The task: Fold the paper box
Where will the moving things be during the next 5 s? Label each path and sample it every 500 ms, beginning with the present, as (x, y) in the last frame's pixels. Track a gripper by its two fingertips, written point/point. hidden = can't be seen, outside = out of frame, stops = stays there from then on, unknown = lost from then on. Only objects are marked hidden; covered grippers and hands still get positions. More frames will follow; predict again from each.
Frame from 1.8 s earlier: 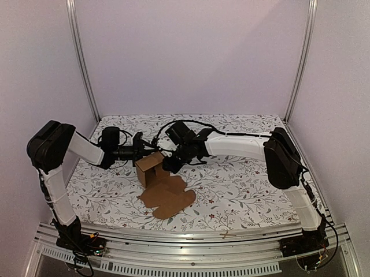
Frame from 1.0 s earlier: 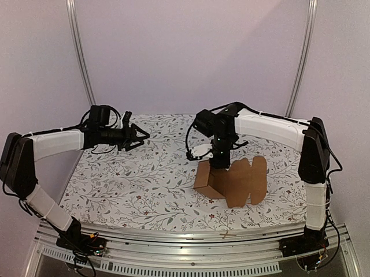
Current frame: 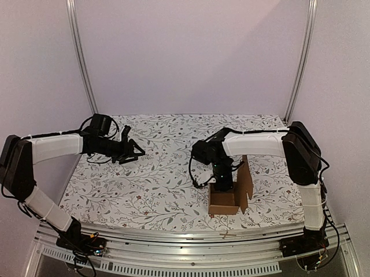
brown cardboard box: (231, 192) (232, 192) (232, 191) (229, 190) (229, 190) (228, 190) (211, 186) (188, 179) (193, 178) stops
robot's left gripper: (138, 158)/(145, 153) (139, 161)/(146, 156) (138, 159)/(146, 154) (138, 105)/(156, 109) (168, 125)/(189, 137) (159, 136)/(181, 149) (134, 149)/(157, 160) (120, 148)/(141, 160) (152, 159)/(163, 168) (154, 169)/(166, 178) (153, 170)/(164, 178)
robot's right gripper: (225, 190)/(225, 187) (225, 189)/(225, 188) (222, 181)/(222, 174) (232, 119)/(246, 97) (257, 130)/(276, 114) (257, 167)/(271, 150) (214, 149)/(226, 137) (198, 145)/(208, 125) (220, 121)/(232, 99) (215, 150)/(221, 127) (198, 158)/(201, 139)

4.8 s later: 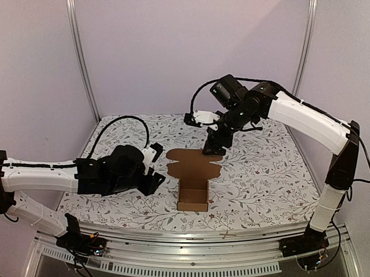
brown cardboard box: (194, 178) (194, 178) (194, 176) (200, 174) (203, 173) (205, 172) (207, 169) (209, 163) (213, 158) stops
robot's left gripper: (154, 172)/(165, 179) (155, 168)/(165, 175) (167, 168)/(176, 175) (175, 167)/(178, 170) (176, 159)/(181, 164) (184, 161)/(186, 164) (187, 162)/(187, 162) (189, 159)/(189, 160) (191, 155)/(191, 155) stops
robot's right gripper: (204, 154)/(208, 133) (196, 157)/(198, 148) (197, 159)/(197, 154) (201, 155)/(201, 152) (201, 158)/(201, 156) (202, 155)/(202, 153) (204, 151)/(204, 148) (232, 137)/(237, 132) (224, 149)/(228, 147) (225, 151)/(225, 151) (222, 151)/(223, 150)

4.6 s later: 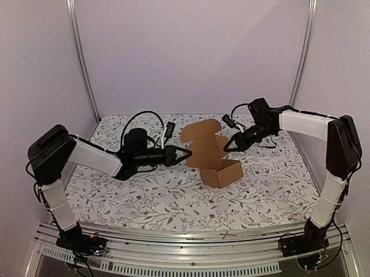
brown cardboard box: (212, 155) (212, 157) (212, 162) (214, 161) (213, 160) (212, 159) (212, 158) (211, 158) (212, 155) (214, 152) (216, 149)
robot's left gripper: (191, 153)/(191, 153) (191, 155)/(191, 155) (189, 162)/(189, 162) (191, 156)/(191, 156) (191, 153)/(191, 153) (190, 149)/(190, 149) (190, 149)/(190, 149) (190, 149)/(190, 149) (192, 149)/(192, 149) (192, 150)/(192, 150) (171, 143)/(175, 145)
robot's right gripper: (225, 150)/(225, 150) (221, 151)/(223, 150) (239, 135)/(243, 133) (233, 145)/(235, 144) (229, 150)/(227, 149) (235, 148)/(232, 148) (237, 146)/(232, 147) (236, 151)/(229, 151) (236, 154)/(228, 153) (231, 149)/(232, 148) (235, 144)/(235, 144)

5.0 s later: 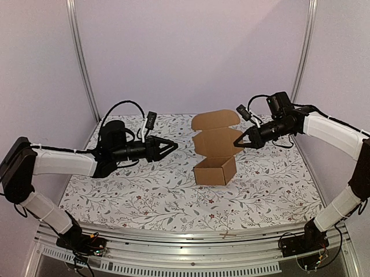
brown cardboard box: (216, 149) (212, 148) (216, 150) (221, 150) (226, 151) (222, 152) (218, 154) (217, 161) (216, 164) (217, 159) (216, 158)
robot's left gripper: (173, 143)/(177, 146) (179, 145)/(184, 146) (192, 144)/(194, 148) (194, 146)/(194, 149) (203, 150)/(202, 154) (208, 147)/(209, 152) (206, 145)/(208, 145) (209, 150)/(210, 150) (206, 149)/(206, 149) (194, 144)/(201, 144) (175, 135)/(190, 145)

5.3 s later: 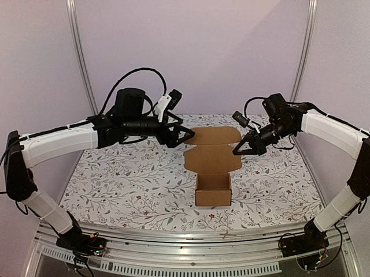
brown cardboard box: (213, 166) (211, 172) (212, 178) (211, 174) (212, 169) (212, 164) (211, 164) (210, 162) (211, 160) (213, 158) (215, 152)
robot's left gripper: (183, 123)/(194, 135) (196, 143)/(198, 147) (199, 153)/(199, 153) (194, 150)/(194, 150) (196, 146)/(196, 146) (194, 142)/(194, 142) (179, 141)/(181, 145) (172, 162)/(179, 164) (189, 160)/(192, 162) (197, 158)/(199, 160) (196, 153)/(197, 156)
robot's right gripper: (234, 152)/(234, 152) (232, 158)/(232, 158) (237, 153)/(237, 151) (235, 159)/(233, 155) (234, 164)/(229, 159) (226, 158)/(225, 157) (224, 159)/(224, 159) (224, 156)/(224, 156) (225, 152)/(225, 152) (225, 152)/(225, 152) (229, 146)/(229, 146)

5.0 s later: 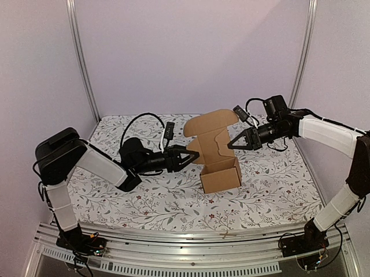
brown cardboard box: (215, 152) (216, 151) (216, 151) (216, 150) (216, 150) (217, 150) (218, 150) (218, 150) (216, 152) (213, 157) (211, 160)
robot's left gripper: (198, 151)/(199, 155) (190, 145)/(195, 148) (172, 153)/(180, 154) (190, 150)/(195, 153) (178, 157)/(185, 159) (190, 150)/(196, 152) (196, 150)/(199, 153) (203, 148)/(204, 151) (208, 152)/(208, 152) (200, 160)/(200, 160) (200, 159)/(200, 159)

